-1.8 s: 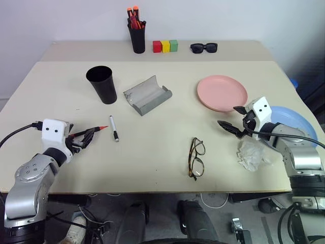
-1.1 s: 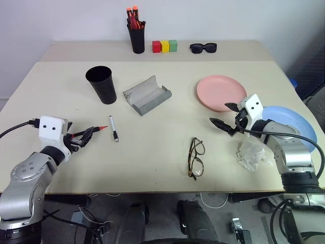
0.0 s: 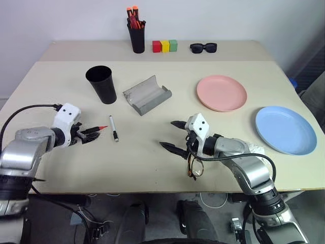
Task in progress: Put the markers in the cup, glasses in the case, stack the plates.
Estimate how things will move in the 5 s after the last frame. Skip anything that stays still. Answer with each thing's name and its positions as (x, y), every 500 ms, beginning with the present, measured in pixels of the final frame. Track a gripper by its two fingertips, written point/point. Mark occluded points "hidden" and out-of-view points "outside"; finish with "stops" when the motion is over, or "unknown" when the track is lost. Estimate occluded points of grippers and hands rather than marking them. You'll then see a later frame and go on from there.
red and black marker: (86, 132) (68, 101) (49, 70) (73, 51) hidden hidden (95, 85) (95, 85) (95, 85) (95, 85) hidden
white marker with black cap: (114, 129) (114, 129) (114, 129) (114, 129) (114, 129) (114, 129) (114, 129) (101, 99) (84, 61) (77, 38) (91, 56)
left gripper: (100, 134)/(81, 124) (73, 94)/(60, 89) (46, 54)/(40, 55) (69, 32)/(65, 34) (91, 37)/(74, 40) (101, 67)/(75, 70) (108, 112)/(84, 112) (101, 95)/(85, 95) (86, 58)/(76, 59) (79, 36)/(75, 37) (92, 54)/(89, 55)
right gripper: (159, 142)/(170, 123) (152, 133)/(166, 115) (146, 124)/(162, 108) (145, 106)/(164, 92) (144, 107)/(164, 94) (146, 105)/(166, 92) (150, 101)/(169, 88) (152, 95)/(172, 83) (151, 87)/(173, 77) (152, 82)/(174, 74) (152, 87)/(174, 78)

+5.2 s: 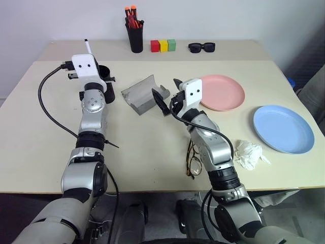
white marker with black cap: (92, 58) hidden (101, 80) stops
grey glasses case: (147, 96) (147, 96) (143, 96) (143, 96) (156, 104) (157, 119) (156, 123) stops
left gripper: (93, 56)/(90, 57) (95, 53)/(81, 56) (153, 85)/(143, 79) (150, 107)/(142, 102) (156, 120)/(152, 116) (150, 137)/(146, 129) (146, 144)/(141, 131) (143, 153)/(137, 137) (143, 155)/(137, 140) stops
right gripper: (152, 88)/(173, 79) (150, 89)/(172, 79) (177, 118)/(191, 99) (192, 132)/(206, 112) (195, 136)/(208, 116) (195, 137)/(205, 132) (195, 136)/(203, 148) (193, 138)/(200, 159) (190, 139)/(197, 158) (186, 140)/(193, 159) (188, 146)/(191, 156)

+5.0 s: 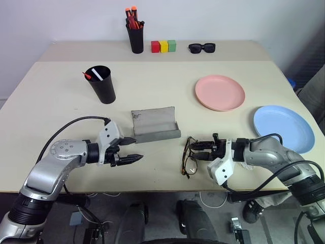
tortoiseshell eyeglasses: (190, 157) (185, 156) (185, 156) (185, 156) (184, 157) (182, 157) (180, 155) (170, 141) (159, 130) (156, 128) (155, 130)
left gripper: (144, 156)/(137, 141) (145, 156)/(138, 141) (145, 156)/(138, 141) (145, 155)/(138, 140) (146, 155)/(139, 140) (146, 154)/(140, 139) (146, 155)/(139, 139) (137, 153)/(129, 139) (128, 151)/(119, 138) (125, 149)/(115, 136) (126, 148)/(117, 136)
right gripper: (188, 146)/(191, 156) (189, 149)/(190, 151) (188, 148)/(190, 153) (184, 144)/(190, 158) (180, 147)/(186, 158) (180, 153)/(183, 158) (181, 150)/(182, 152) (173, 138)/(174, 140) (165, 130)/(167, 133) (163, 129)/(164, 132) (160, 128)/(161, 133)

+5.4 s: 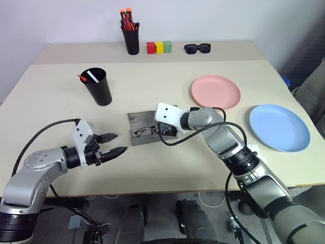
grey glasses case: (152, 127) (154, 128) (155, 128) (155, 131) (157, 135) stops
pink plate: (220, 93) (220, 93) (220, 93) (220, 93) (220, 93) (225, 92) (247, 87) (283, 110) (292, 129) (286, 130) (286, 130)
crumpled white tissue: (251, 156) (251, 156) (251, 156) (251, 156) (251, 156) (251, 156) (251, 156) (251, 156) (251, 156) (251, 156) (255, 145)
left gripper: (128, 147)/(118, 135) (132, 125)/(127, 119) (144, 105)/(142, 103) (148, 114)/(146, 112) (151, 128)/(149, 126) (161, 133)/(159, 131) (170, 135)/(168, 134) (186, 138)/(185, 137) (194, 139)/(192, 137) (192, 140)/(190, 138) (191, 140)/(190, 138)
right gripper: (158, 128)/(159, 133) (165, 120)/(163, 137) (177, 119)/(172, 143) (186, 120)/(179, 142) (198, 107)/(189, 126) (225, 101)/(215, 111) (240, 104)/(235, 110) (271, 125)/(267, 129) (287, 131)/(273, 145) (263, 140)/(244, 157) (257, 140)/(251, 145)

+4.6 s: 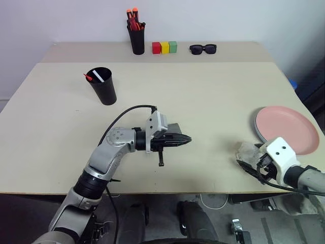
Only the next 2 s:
crumpled white tissue: (251, 156) (256, 142) (281, 131) (279, 131) hidden
left gripper: (191, 140)/(190, 138) (191, 140)/(189, 138) (185, 128)/(183, 126) (129, 108)/(127, 107) (99, 114)/(97, 113)
right gripper: (254, 145)/(236, 160) (258, 138)/(254, 141) (283, 126)/(282, 130) (248, 95)/(233, 105) (224, 102)/(213, 112)

